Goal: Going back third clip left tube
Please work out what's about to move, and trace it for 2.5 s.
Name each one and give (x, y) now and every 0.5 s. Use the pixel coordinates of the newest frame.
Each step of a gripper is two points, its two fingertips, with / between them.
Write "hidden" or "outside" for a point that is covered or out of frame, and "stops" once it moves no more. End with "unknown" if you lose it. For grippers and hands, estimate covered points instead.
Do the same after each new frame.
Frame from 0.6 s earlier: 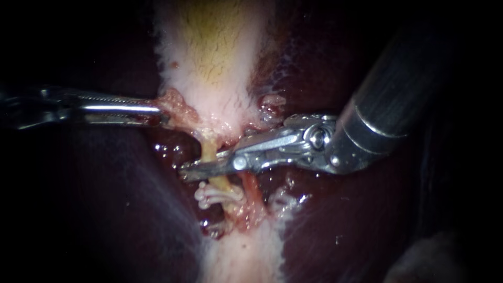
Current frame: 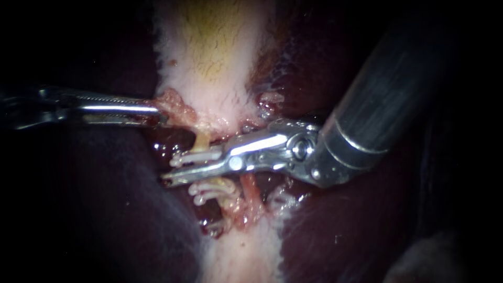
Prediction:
white surgical clip: (194, 158) (211, 148) (207, 150) (207, 152) (209, 151) (219, 150)
left gripper: (169, 105)/(169, 123) (170, 105)/(170, 121) (170, 105)/(170, 121) (168, 105)/(168, 123) (170, 104)/(170, 121) (189, 103)/(188, 120)
right gripper: (163, 176)/(166, 183) (183, 166)/(188, 171) (220, 135)/(215, 171) (281, 134)/(280, 178) (302, 121)/(304, 167) (308, 119)/(309, 166)

